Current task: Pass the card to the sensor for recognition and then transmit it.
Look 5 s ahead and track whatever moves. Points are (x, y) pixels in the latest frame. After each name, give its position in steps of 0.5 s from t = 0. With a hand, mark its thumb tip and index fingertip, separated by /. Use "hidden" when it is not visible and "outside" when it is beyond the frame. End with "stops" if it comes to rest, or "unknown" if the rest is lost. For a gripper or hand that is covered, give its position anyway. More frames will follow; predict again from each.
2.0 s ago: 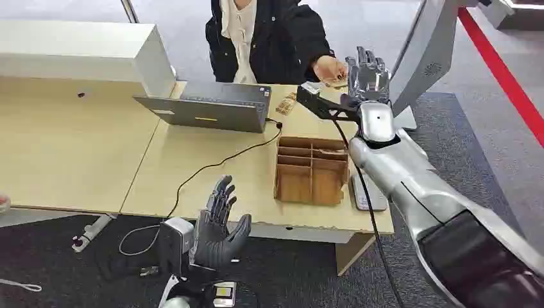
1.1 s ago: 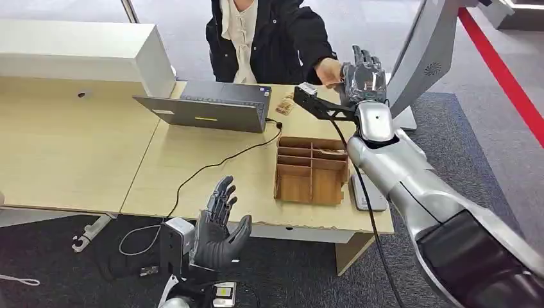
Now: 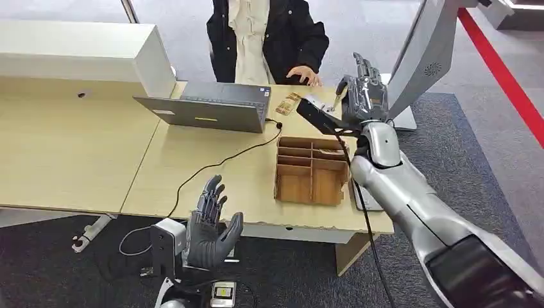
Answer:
tan card: (337, 102) (353, 128) (362, 132) (376, 142) (398, 158) (403, 169) (393, 171) (383, 172) (375, 175) (377, 181) (373, 175)
left robot hand: (239, 214)/(218, 177) (231, 217)/(210, 181) (226, 218)/(204, 182) (225, 218)/(203, 183) (226, 216)/(205, 182) (228, 215)/(207, 179) (232, 215)/(212, 179) (236, 216)/(217, 178) stops
right robot hand: (339, 94)/(342, 86) (357, 125)/(356, 117) (366, 131)/(364, 123) (380, 140)/(378, 133) (400, 158)/(397, 151) (404, 169)/(401, 162) (394, 172)/(391, 165) (384, 174)/(380, 167) (377, 177)/(373, 171) (379, 182)/(375, 176) (375, 176)/(371, 170)
seated person's hand, image right: (288, 76)/(302, 82) (284, 88)/(298, 97) (284, 92)/(299, 103) (282, 97)/(296, 105) stops

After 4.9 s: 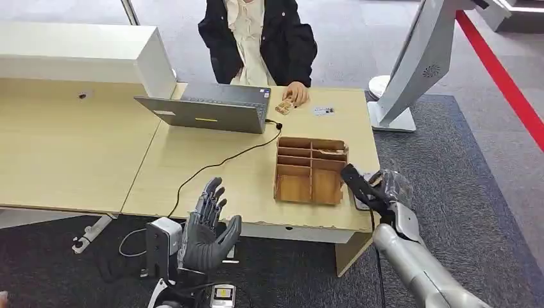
tan card: (375, 181) (366, 152) (347, 125) (328, 98) (318, 78) (328, 76) (336, 79) (325, 86) (305, 96) (285, 106) (284, 106)
left robot hand: (237, 217)/(219, 179) (235, 215)/(215, 177) (241, 217)/(222, 177) (246, 218)/(229, 176) (249, 219)/(233, 176) (251, 219)/(235, 176) (254, 219)/(238, 176) (254, 220)/(238, 178) (252, 222)/(236, 180) stops
right robot hand: (377, 182)/(373, 176) (367, 154)/(361, 146) (349, 127)/(344, 119) (331, 100)/(327, 91) (321, 80)/(318, 71) (332, 78)/(330, 67) (344, 79)/(346, 53) (343, 94)/(346, 59) (335, 119)/(332, 85) (326, 144)/(319, 112) (334, 146)/(329, 116)
seated person's hand, image right: (283, 98)/(293, 104) (281, 97)/(294, 104) (285, 87)/(298, 94) (289, 77)/(303, 84) (297, 72)/(309, 78) (313, 72)/(324, 77) (326, 71)/(336, 75) (319, 78)/(327, 82) (301, 89)/(308, 94) (282, 100)/(288, 107) (281, 101)/(287, 108)

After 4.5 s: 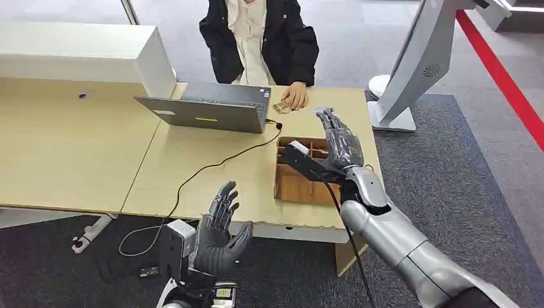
right robot hand: (326, 144)/(319, 112) (334, 146)/(329, 116) (341, 148)/(338, 119) (345, 147)/(344, 118) (341, 144)/(339, 114) (333, 142)/(331, 112) (334, 145)/(332, 122) (334, 147)/(334, 131) (335, 150)/(335, 137) (338, 149)/(337, 128) (340, 148)/(339, 120)
bystander's hand, image left: outside outside outside (25, 244)/(16, 261) (29, 234)/(21, 249) (31, 233)/(23, 247) (30, 237)/(22, 251) (29, 242)/(22, 255) (28, 245)/(21, 259) stops

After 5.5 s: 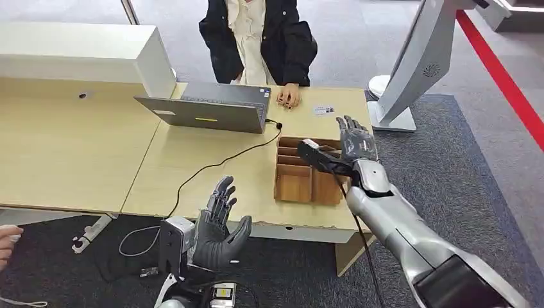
wooden desk organizer: (311, 171) (311, 171) (311, 171) (311, 171) (312, 172) (315, 178) (317, 181) stops
right robot hand: (340, 148)/(338, 118) (320, 145)/(317, 114) (314, 149)/(310, 118) (316, 150)/(313, 121) (317, 152)/(315, 129) (318, 153)/(318, 142) (321, 152)/(321, 141) (321, 129)/(321, 117) (325, 109)/(323, 99) (324, 114)/(319, 83) (317, 127)/(310, 96)
bystander's hand, image left: (22, 230)/(14, 244) (21, 224)/(15, 236) (31, 231)/(23, 243) (31, 234)/(23, 245) (29, 236)/(22, 247) (26, 234)/(20, 244) (6, 220)/(4, 229) outside outside outside (15, 234)/(10, 243)

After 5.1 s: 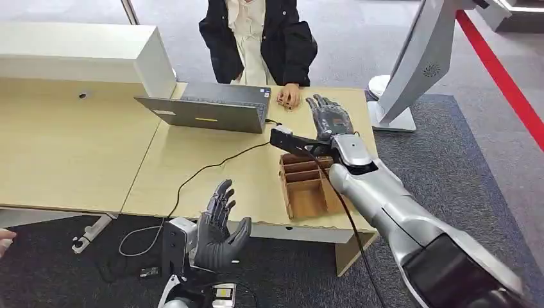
glossy gold card: hidden hidden hidden (329, 150) (329, 150) (332, 151) (338, 151) (343, 136) (347, 105) (340, 87) (333, 70)
left robot hand: (247, 219)/(230, 181) (243, 218)/(225, 180) (238, 215)/(218, 180) (235, 214)/(215, 180) (234, 214)/(214, 180) (239, 215)/(220, 179) (242, 217)/(225, 179) (245, 217)/(228, 178) (248, 218)/(232, 178) (252, 219)/(237, 179) (257, 221)/(241, 180)
right robot hand: (316, 130)/(308, 99) (314, 142)/(303, 112) (316, 148)/(308, 117) (325, 141)/(322, 109) (326, 142)/(323, 113) (330, 145)/(331, 131) (337, 144)/(339, 131) (342, 129)/(344, 116) (348, 99)/(350, 84) (343, 82)/(346, 66) (338, 65)/(341, 47)
seated person's hand, image right: (278, 99)/(283, 104) (278, 99)/(283, 104) (278, 99)/(283, 104) (278, 99)/(283, 104) (278, 99)/(283, 104) (278, 99)/(283, 104) (278, 99)/(283, 104) (294, 88)/(296, 96) (334, 62)/(330, 77) (333, 69)/(333, 85) (331, 76)/(337, 94)
bystander's hand, image left: (15, 234)/(10, 243) (25, 242)/(14, 253) (32, 254)/(16, 268) (27, 257)/(12, 269) (28, 262)/(16, 273) (29, 263)/(18, 274) (19, 249)/(11, 260) (4, 231)/(2, 241) outside outside outside

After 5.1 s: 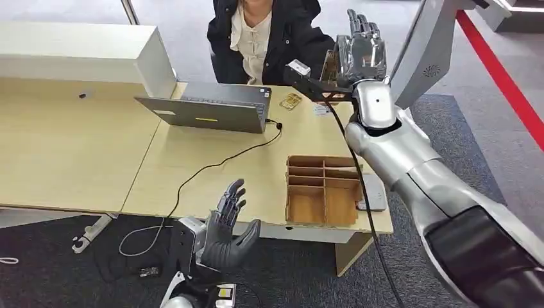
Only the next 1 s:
right robot hand: (337, 62)/(340, 43) (335, 63)/(338, 46) (336, 72)/(340, 55)
seated person's hand, image right: (331, 77)/(337, 95) (322, 76)/(332, 89) (320, 78)/(330, 88)

